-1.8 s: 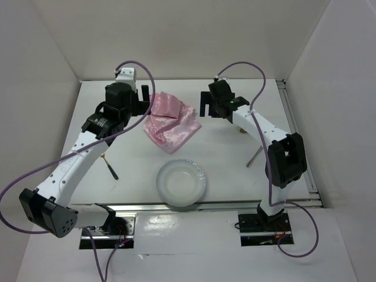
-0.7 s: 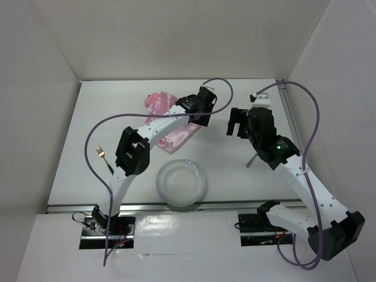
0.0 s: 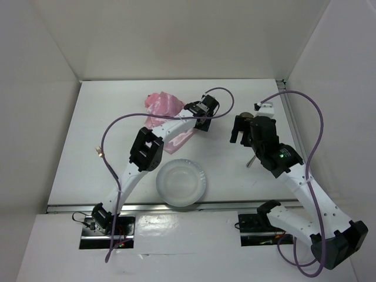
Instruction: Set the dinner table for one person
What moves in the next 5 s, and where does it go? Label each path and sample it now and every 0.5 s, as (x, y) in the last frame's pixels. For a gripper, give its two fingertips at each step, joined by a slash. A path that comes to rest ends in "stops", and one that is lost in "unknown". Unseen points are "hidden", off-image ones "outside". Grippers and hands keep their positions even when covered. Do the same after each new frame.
pink satin cloth: (171, 122) (170, 122) (169, 120) (168, 117) (167, 116) (165, 116) (159, 97) (182, 94) (210, 106) (215, 109) (215, 109)
robot's left gripper: (194, 127)/(202, 129) (191, 124)/(191, 124) (177, 93)/(177, 93) (154, 99)/(154, 99) (146, 102)/(146, 102) (140, 102)/(140, 102) (114, 90)/(114, 90) (90, 89)/(90, 89) (143, 108)/(143, 108) (156, 129)/(167, 124) (160, 126)/(169, 120)
robot's right gripper: (233, 131)/(255, 133) (232, 132)/(254, 133) (222, 133)/(242, 134) (196, 122)/(211, 123) (185, 116)/(197, 119) (186, 108)/(190, 110) (196, 82)/(196, 82) (230, 71)/(230, 71) (232, 89)/(232, 89) (232, 95)/(232, 95) (231, 95)/(231, 95)

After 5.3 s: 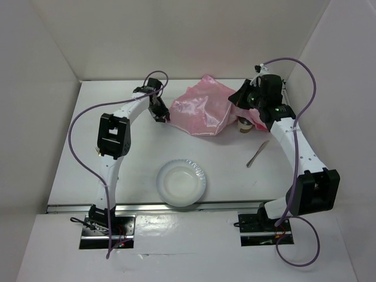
pink satin cloth: (214, 109) (207, 103) (179, 90) (161, 94) (168, 96) (169, 80) (174, 109) (180, 129) stops
robot's left gripper: (165, 122)/(169, 120) (167, 115)/(167, 115) (105, 52)/(105, 52) (82, 64)/(82, 64) (92, 68)/(92, 68) (98, 56)/(98, 56) (111, 115)/(113, 113) (94, 127)/(107, 115) (125, 132)/(125, 132) (135, 142)/(135, 142) (131, 146)/(131, 146)
robot's right gripper: (230, 98)/(230, 98) (235, 95)/(235, 95) (242, 54)/(242, 54) (241, 59)/(241, 59) (232, 57)/(232, 57) (227, 48)/(227, 48) (231, 101)/(231, 101) (231, 105)/(244, 110) (202, 124)/(204, 124) (202, 143)/(217, 145) (202, 160)/(218, 164)

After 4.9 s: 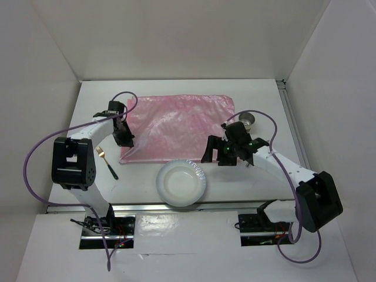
white plate: (181, 183) (181, 183) (181, 183) (175, 180) (175, 170) (177, 146) (181, 124) (179, 123) (179, 125) stops
robot's left gripper: (132, 146)/(132, 146) (122, 130)/(127, 127) (120, 130)/(126, 128) (120, 130)/(125, 128) (118, 122)/(122, 120) (115, 113)/(119, 111) (116, 120)/(121, 118) stops
robot's right gripper: (202, 161)/(218, 164) (194, 175)/(210, 178) (188, 179)/(201, 182) (193, 180)/(194, 180) (194, 173)/(196, 174) (192, 141)/(193, 141) (195, 127)/(196, 127) (194, 124)/(195, 124) (194, 126)/(194, 126) (192, 124)/(197, 128) (192, 120)/(205, 127)

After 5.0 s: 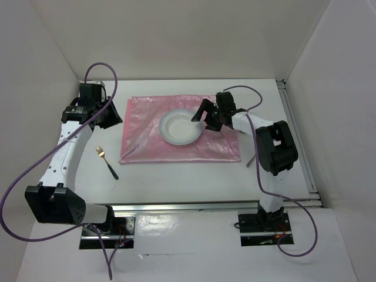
metal cup: (246, 122) (246, 122) (246, 122) (245, 122) (239, 116) (227, 93) (222, 99) (221, 102) stops
gold fork with dark handle: (107, 163) (107, 163) (107, 163) (107, 163) (107, 163) (107, 163) (107, 163) (107, 163) (107, 163) (107, 163) (110, 156)
robot's left gripper: (117, 122)/(121, 120) (118, 122)/(123, 119) (120, 121)/(125, 119) (121, 121)/(127, 119) (125, 121)/(131, 118) (125, 121)/(130, 118) (120, 123)/(126, 120) (116, 128)/(126, 123) (100, 150)/(111, 141) (107, 168)/(113, 162) (110, 167)/(110, 167)
robot's right gripper: (192, 120)/(205, 127) (233, 96)/(237, 98) (250, 114)/(264, 123) (247, 122)/(256, 128) (253, 125)/(253, 125) (237, 90)/(237, 90) (230, 102)/(230, 102) (220, 100)/(235, 105) (221, 82)/(239, 88) (218, 98)/(235, 104) (219, 100)/(237, 106)

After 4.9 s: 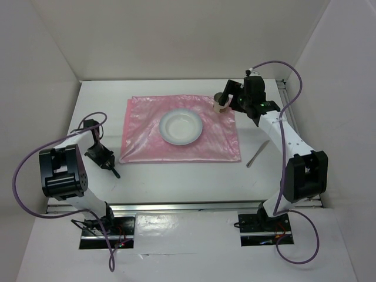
gold fork with dark handle: (108, 163) (118, 126) (142, 132) stops
silver knife: (258, 153) (258, 153) (258, 153) (258, 153) (258, 153) (258, 153) (258, 153) (257, 152) (257, 150) (252, 145) (248, 143)
robot's left gripper: (109, 169)/(112, 166) (116, 131)/(116, 131) (142, 136)/(142, 136) (143, 136)/(143, 136) (138, 129)/(147, 129) (134, 108)/(145, 106) (133, 120)/(144, 119) (131, 119)/(142, 118) (131, 119)/(142, 118) (131, 114)/(142, 113) (131, 114)/(142, 113)
robot's right gripper: (219, 100)/(237, 106) (218, 101)/(235, 107) (220, 101)/(236, 107) (222, 104)/(239, 110) (226, 106)/(243, 112) (250, 144)/(265, 156) (247, 155)/(258, 163) (249, 155)/(256, 160) (254, 155)/(254, 155) (242, 140)/(242, 140) (244, 138)/(246, 138)

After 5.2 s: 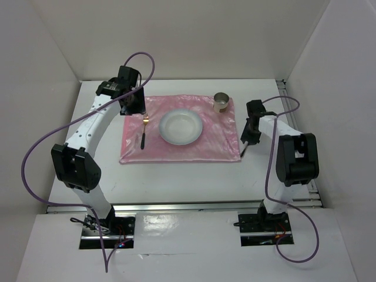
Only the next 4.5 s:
silver knife: (248, 143) (248, 142) (248, 142) (248, 140) (234, 130) (220, 136) stops
robot's right gripper: (244, 142)/(249, 144) (242, 146)/(248, 148) (245, 147)/(247, 148) (251, 146)/(253, 147) (236, 132)/(238, 133) (219, 142)/(221, 142) (217, 143)/(219, 143) (216, 142)/(221, 142) (212, 132)/(230, 132) (227, 120)/(247, 125)

